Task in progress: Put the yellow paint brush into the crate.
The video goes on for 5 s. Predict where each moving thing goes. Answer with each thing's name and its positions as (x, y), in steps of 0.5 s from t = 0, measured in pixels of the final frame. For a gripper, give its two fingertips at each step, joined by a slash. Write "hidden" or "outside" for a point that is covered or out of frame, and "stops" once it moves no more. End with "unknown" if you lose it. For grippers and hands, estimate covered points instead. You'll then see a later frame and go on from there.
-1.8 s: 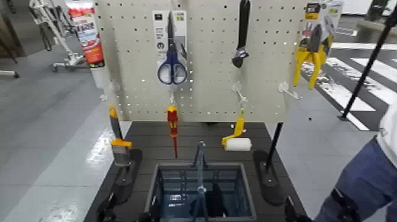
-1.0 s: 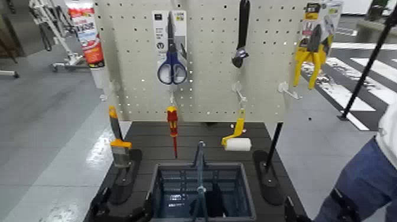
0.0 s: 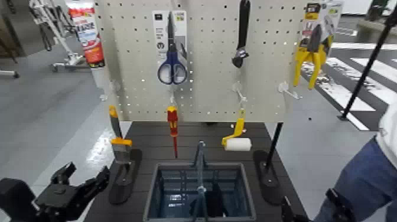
left gripper: (73, 164)/(105, 167) (62, 151)/(91, 155) (68, 138)/(94, 143) (76, 126)/(99, 131) (88, 122)/(110, 129) (100, 119)/(121, 126) (110, 116)/(131, 124) (121, 117)/(133, 123) (126, 117)/(133, 121) (126, 116)/(132, 119) (126, 114)/(133, 117)
right gripper: (285, 198)/(329, 190) (279, 194)/(323, 187) (275, 193)/(316, 185) (269, 192)/(310, 184) (266, 191)/(306, 182) (263, 191)/(302, 181) (261, 190)/(298, 180) stops

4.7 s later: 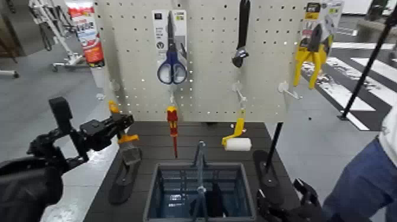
yellow and gray paint brush: (125, 135) (125, 133) (125, 131) (134, 131) (148, 132) (160, 144) (169, 155) (176, 167) (181, 180) (184, 186) (186, 189)
left gripper: (125, 115)/(132, 118) (126, 113)/(133, 116) (127, 111)/(134, 114) (136, 110)/(142, 113) (149, 112)/(155, 115) (161, 123)/(167, 126) (169, 136)/(175, 139) (176, 146)/(183, 149) (183, 156)/(189, 159) (175, 155)/(188, 164) (169, 156)/(187, 169)

